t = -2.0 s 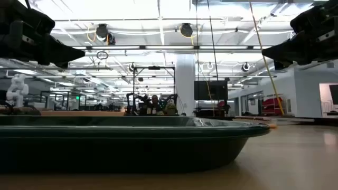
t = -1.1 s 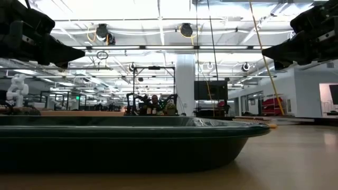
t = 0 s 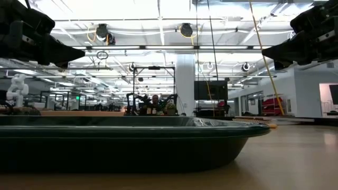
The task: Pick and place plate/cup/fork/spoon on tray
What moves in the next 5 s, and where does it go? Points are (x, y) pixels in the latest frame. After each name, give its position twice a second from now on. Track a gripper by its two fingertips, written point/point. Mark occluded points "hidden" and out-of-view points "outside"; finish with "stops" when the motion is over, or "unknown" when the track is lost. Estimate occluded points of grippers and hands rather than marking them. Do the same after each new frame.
robot's left gripper: (84, 55)/(83, 54) (84, 55)/(83, 54) (84, 55)/(83, 54) (84, 55)/(83, 54) (84, 55)/(83, 54) (84, 55)/(83, 54) (84, 49)/(84, 49) (85, 42)/(84, 42) (85, 43)/(84, 42) (85, 39)/(84, 38) (85, 40)/(84, 39)
robot's right gripper: (265, 57)/(265, 57) (265, 57)/(265, 57) (265, 57)/(265, 57) (265, 57)/(265, 57) (265, 57)/(265, 57) (271, 24)/(271, 24) outside outside outside outside outside

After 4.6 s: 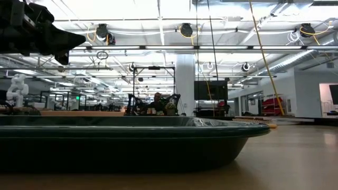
green textured cup: hidden hidden hidden hidden hidden (289, 31) (208, 13) (166, 11) (153, 13) (149, 11) (155, 28)
robot's left gripper: (85, 39)/(84, 39) (85, 40)/(84, 39) (86, 40)/(86, 40) (86, 37)/(85, 37) (85, 31)/(85, 30) (86, 27)/(85, 26) (85, 21)/(85, 20) (86, 21)/(86, 20) (93, 31)/(93, 31) (98, 22)/(97, 21) (99, 26)/(99, 25)
robot's right gripper: outside outside outside outside outside outside outside outside (175, 2)/(175, 2) outside (171, 37)/(171, 37)

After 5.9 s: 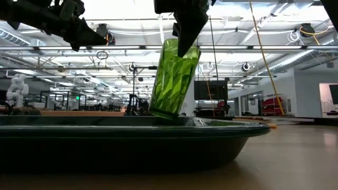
green textured cup: (175, 78) (177, 83) (175, 85) stops
pink plate: (82, 116) (82, 116) (82, 116) (82, 116) (82, 116) (82, 116) (82, 116) (83, 116) (83, 116) (74, 106) (62, 94)
robot's left gripper: (107, 42)/(107, 42) (107, 42)/(107, 42) (107, 43)/(107, 42) (107, 45)/(107, 44) (104, 47)/(104, 46) (102, 68)/(102, 68) (88, 102)/(89, 105) (90, 113)/(91, 119) (90, 120)/(90, 121) (85, 109)/(85, 109) (75, 78)/(75, 78)
robot's right gripper: (185, 56)/(185, 57) (185, 56)/(184, 57) (183, 53)/(182, 55) (183, 50)/(181, 53) (182, 33)/(181, 34) (185, 10)/(184, 13) (191, 9)/(191, 10) (202, 3)/(203, 5) (203, 11)/(204, 13) (201, 15)/(202, 17) (206, 22)/(207, 23)

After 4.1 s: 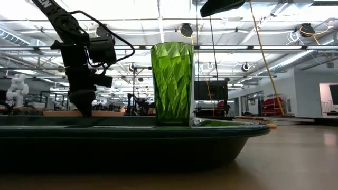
pink plate: (83, 116) (72, 104) (60, 92) (57, 89) (68, 101) (76, 109) (73, 115) stops
robot's left gripper: (90, 120)/(90, 120) (87, 103)/(87, 103) (67, 74)/(67, 74) (30, 78)/(29, 78) (20, 102)/(17, 102) (26, 116)/(19, 117) (10, 121)/outside (58, 43)/(38, 33) (114, 13)/(115, 12) (127, 23)/(131, 24) (137, 59)/(142, 60)
robot's right gripper: (202, 13)/(203, 14) (202, 16)/(203, 17) (207, 23)/(208, 24) (216, 12)/(217, 16) (221, 5)/(220, 10) (225, 2)/(225, 7) (229, 1)/(228, 6) (230, 23)/(230, 26) (226, 47)/(226, 46) (220, 54)/(220, 51) (220, 62)/(221, 59)

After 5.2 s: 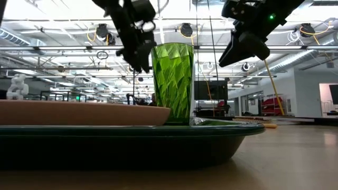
robot's left gripper: (142, 72)/(149, 73) (154, 104)/(160, 106) (155, 110)/(161, 112) (161, 115)/(166, 117) (163, 120)/(169, 123) (163, 121)/(165, 122) (156, 121)/(156, 121) (142, 97)/(142, 97) (102, 72)/(102, 72) (48, 58)/(49, 58) outside
robot's right gripper: (221, 62)/(221, 59) (224, 68)/(225, 65) (229, 79)/(229, 76) (226, 77)/(226, 75) (225, 77)/(225, 74) (225, 77)/(225, 74) (225, 77)/(225, 74) (225, 77)/(225, 74) (221, 74)/(220, 71) (215, 71)/(214, 68) (218, 74)/(216, 71)

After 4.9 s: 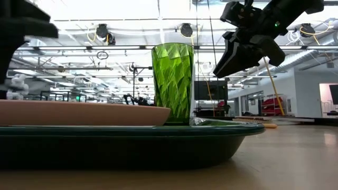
fork with wooden handle: (238, 125) (238, 125) (238, 125) (238, 125) (238, 125) (238, 125) (238, 125) (238, 125) (239, 125) (238, 120) (236, 94)
robot's left gripper: outside outside outside outside outside/(5, 120) (32, 70)/(42, 70) (62, 59)/(69, 59) (86, 46)/(91, 44) (100, 48)/(105, 47) (110, 48)/(116, 48) (115, 47)/(120, 45)
robot's right gripper: (217, 73)/(215, 71) (218, 74)/(216, 72) (218, 74)/(216, 71) (218, 74)/(216, 71) (218, 74)/(216, 72) (222, 77)/(220, 75) (232, 91)/(231, 89) (230, 110)/(230, 108) (228, 125)/(228, 122) (228, 122)/(228, 121) (224, 90)/(224, 90)

